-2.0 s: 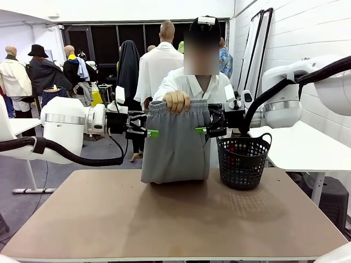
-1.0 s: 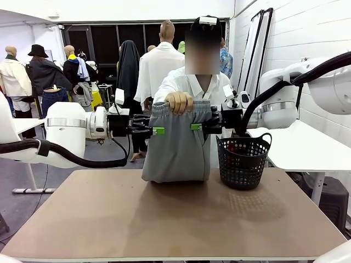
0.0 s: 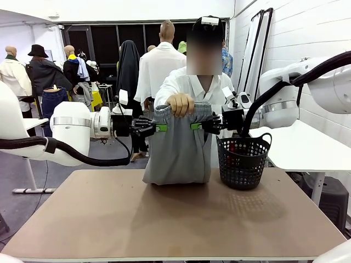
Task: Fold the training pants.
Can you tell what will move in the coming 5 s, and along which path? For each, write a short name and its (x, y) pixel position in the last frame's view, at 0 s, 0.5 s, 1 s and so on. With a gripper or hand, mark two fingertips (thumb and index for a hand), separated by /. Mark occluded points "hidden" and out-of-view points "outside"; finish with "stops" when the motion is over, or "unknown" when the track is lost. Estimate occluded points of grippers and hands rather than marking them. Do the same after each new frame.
hand on the left: (187, 111)/(191, 113) (187, 111)/(191, 114) (187, 112)/(191, 115) (186, 103)/(184, 100) (180, 102)/(175, 101) outside outside outside outside outside outside

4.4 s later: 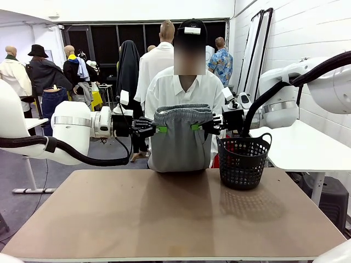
hand on the right: outside outside outside outside outside outside outside outside (197, 101)/(196, 105) (204, 100)/(203, 103) (207, 97)/(203, 101)

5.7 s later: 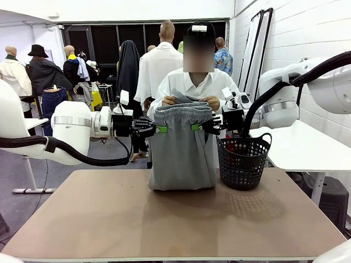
gray training pants: (183, 142) (183, 143) (183, 147) (183, 148) (183, 147) (183, 152) (184, 155) stops
hand on the left: (174, 98)/(177, 100) (171, 99)/(174, 100) (163, 103)/(162, 107) (158, 105)/(158, 110) (157, 99)/(161, 105) (150, 101)/(155, 107) (150, 104)/(155, 110) (150, 106)/(153, 108) (157, 108)/(156, 105) (169, 111)/(172, 115) (175, 107)/(181, 103)
hand on the right: (204, 99)/(199, 101) (201, 96)/(196, 99) (199, 99)/(196, 102) (200, 101)/(196, 104) (195, 97)/(192, 101) (197, 98)/(194, 102) (193, 103)/(195, 112) (191, 105)/(194, 116) (190, 104)/(193, 114) (187, 102)/(190, 110) (186, 105)/(185, 114)

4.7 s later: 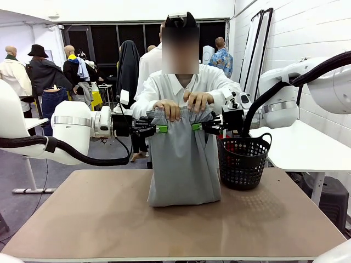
hand on the left: (173, 112)/(178, 119) (175, 103)/(183, 93) (182, 108)/(184, 103) (180, 112)/(184, 117) stops
hand on the right: (185, 101)/(189, 108) (186, 108)/(183, 117) (185, 105)/(184, 118) (183, 100)/(187, 120) (194, 96)/(196, 103) (210, 70)/(213, 65) outside outside outside outside (216, 161)/(217, 167)

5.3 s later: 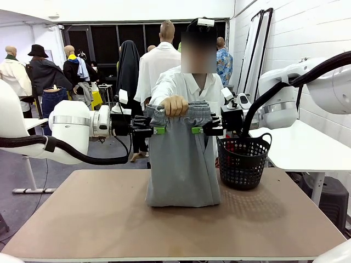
hand on the left: (182, 111)/(184, 114) (183, 110)/(186, 113) (184, 110)/(187, 112) (184, 111)/(187, 113) (183, 110)/(186, 112) (183, 110)/(186, 112) (184, 110)/(186, 112) (185, 111)/(188, 113) (188, 111)/(190, 113) stops
robot's left gripper: (164, 131)/(163, 125) (162, 133)/(160, 123) (161, 133)/(159, 122) (159, 133)/(156, 123) (155, 135)/(152, 125) (150, 134)/(146, 124) (145, 131)/(142, 121) (143, 136)/(141, 125) (145, 137)/(145, 126) (153, 138)/(154, 127) (158, 138)/(159, 128)
robot's right gripper: (190, 124)/(192, 130) (193, 121)/(196, 131) (196, 121)/(198, 130) (198, 123)/(200, 132) (202, 125)/(203, 134) (208, 126)/(208, 135) (209, 124)/(208, 133) (208, 124)/(207, 133) (206, 129)/(208, 138) (206, 131)/(208, 139) (203, 130)/(205, 138)

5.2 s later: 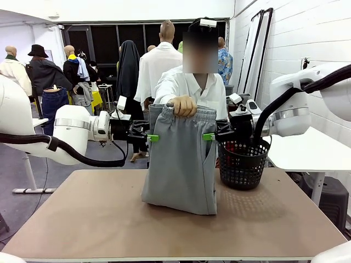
hand on the left: (189, 113)/(192, 116) (188, 114)/(190, 116) (185, 115)/(189, 117) (184, 114)/(187, 116) (182, 112)/(184, 114) (182, 111)/(185, 113) (184, 112)/(186, 114) (184, 112)/(187, 114) (184, 113)/(187, 115) (185, 113)/(188, 115) (186, 112)/(190, 113)
robot's left gripper: (159, 139)/(160, 128) (163, 141)/(164, 130) (167, 140)/(167, 130) (168, 139)/(168, 130) (168, 138)/(167, 129) (169, 133)/(168, 127) (169, 129)/(168, 127) (170, 130)/(170, 129) stops
robot's right gripper: (200, 129)/(203, 137) (195, 133)/(198, 139) (191, 133)/(193, 139) (191, 131)/(189, 136) (185, 126)/(185, 133) (184, 127)/(184, 131) (184, 131)/(184, 132) (187, 130)/(187, 130) stops

